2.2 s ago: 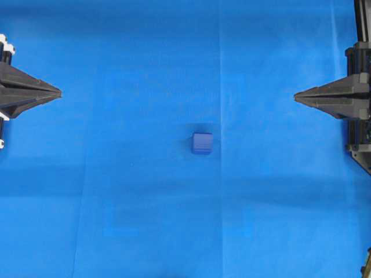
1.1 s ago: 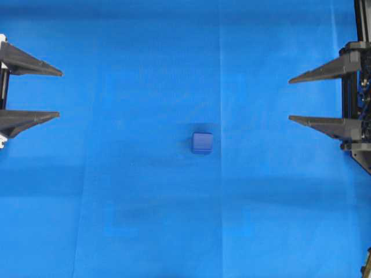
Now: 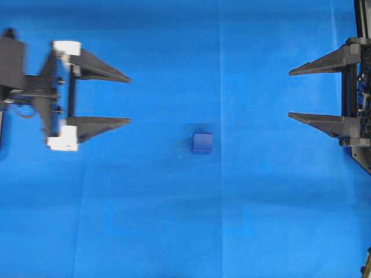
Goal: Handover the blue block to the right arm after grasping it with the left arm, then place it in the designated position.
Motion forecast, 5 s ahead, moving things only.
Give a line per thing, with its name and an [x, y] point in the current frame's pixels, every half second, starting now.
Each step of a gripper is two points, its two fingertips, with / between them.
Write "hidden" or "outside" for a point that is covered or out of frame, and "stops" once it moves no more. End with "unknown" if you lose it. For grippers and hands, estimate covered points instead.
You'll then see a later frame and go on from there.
left gripper: [131, 81]/[131, 120] [163, 86]/[163, 125] [194, 91]/[195, 130] [219, 99]/[219, 137] [213, 113]/[214, 153] [213, 109]/[213, 149] [213, 109]/[213, 149] [213, 108]/[214, 149] [212, 110]/[214, 150] [207, 117]/[208, 154] [205, 125]/[206, 157]

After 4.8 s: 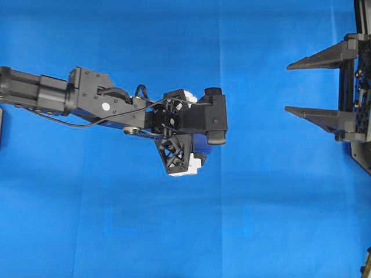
blue block: [202, 143] [202, 143] [202, 143] [202, 142] [201, 134] [200, 126] [200, 124] [200, 123] [201, 123] [202, 122] [198, 117]
left gripper: [205, 123]/[206, 158] [204, 127]/[205, 157] [203, 131]/[204, 156] [202, 132]/[203, 154] [201, 121]/[202, 147] [201, 111]/[202, 140] [201, 108]/[202, 138] [201, 108]/[202, 138] [201, 107]/[202, 137] [202, 106]/[204, 137] [199, 101]/[202, 133]

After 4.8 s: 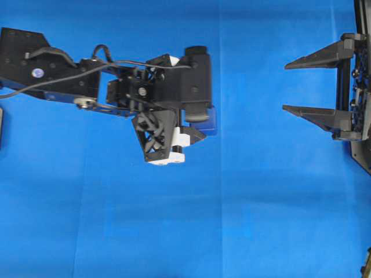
blue block: [203, 120] [191, 111] [184, 108] stops
left gripper: [204, 105]/[206, 136] [192, 96]/[195, 129] [184, 92]/[190, 127] stops
right gripper: [285, 67]/[282, 107] [285, 67]/[282, 107] [285, 67]/[282, 107] [285, 65]/[283, 106] [287, 64]/[283, 106] [289, 81]/[283, 113] [289, 94]/[283, 118] [289, 99]/[283, 117] [289, 99]/[283, 117] [289, 100]/[283, 118] [286, 100]/[280, 118]

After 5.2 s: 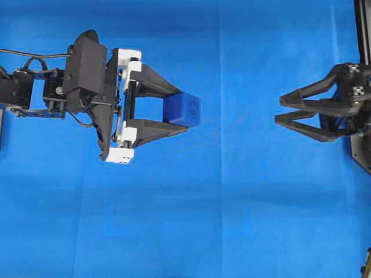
blue block: [181, 110] [181, 110] [181, 110] [182, 108] [183, 104] [183, 104] [186, 103] [223, 104] [233, 106] [234, 111] [236, 113]
left gripper: [182, 93]/[188, 129] [182, 93]/[188, 129] [182, 93]/[188, 129] [182, 91]/[189, 128] [183, 87]/[189, 124] [183, 87]/[190, 123] [181, 92]/[184, 138] [167, 94]/[165, 136] [163, 94]/[161, 136] stops
right gripper: [279, 101]/[275, 119] [236, 105]/[238, 123] [191, 107]/[198, 123] [164, 109]/[178, 127] [165, 107]/[180, 123] [165, 107]/[180, 123] [168, 105]/[180, 122] [206, 106]/[214, 122] [216, 108]/[223, 125] [217, 103]/[224, 131] [219, 97]/[224, 134]

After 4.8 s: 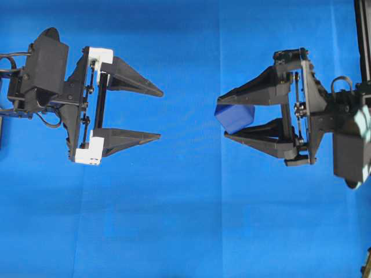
blue block: [234, 115] [238, 111] [241, 108] [241, 108] [241, 108] [241, 108] [249, 116] [257, 119] [256, 119] [250, 124] [227, 136]
right gripper: [217, 101]/[224, 134] [221, 93]/[224, 133] [225, 90]/[227, 129] [225, 90]/[227, 128] [225, 89]/[227, 128] [225, 89]/[227, 127] [234, 99]/[233, 134] [242, 103]/[239, 135] [242, 103]/[239, 136] [236, 108]/[233, 140] [215, 122]/[213, 151]

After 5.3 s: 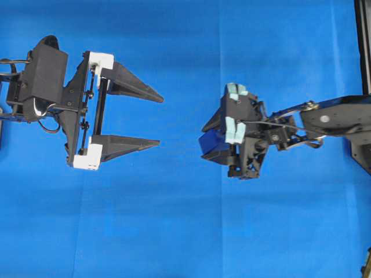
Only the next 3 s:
blue block: [213, 143] [202, 146] [198, 148] [198, 148] [211, 144] stops
right gripper: [202, 130]/[201, 157] [193, 135]/[192, 159] [188, 137]/[188, 160] [188, 137]/[188, 161] [189, 129]/[188, 160] [188, 123]/[187, 154] [207, 103]/[205, 139]

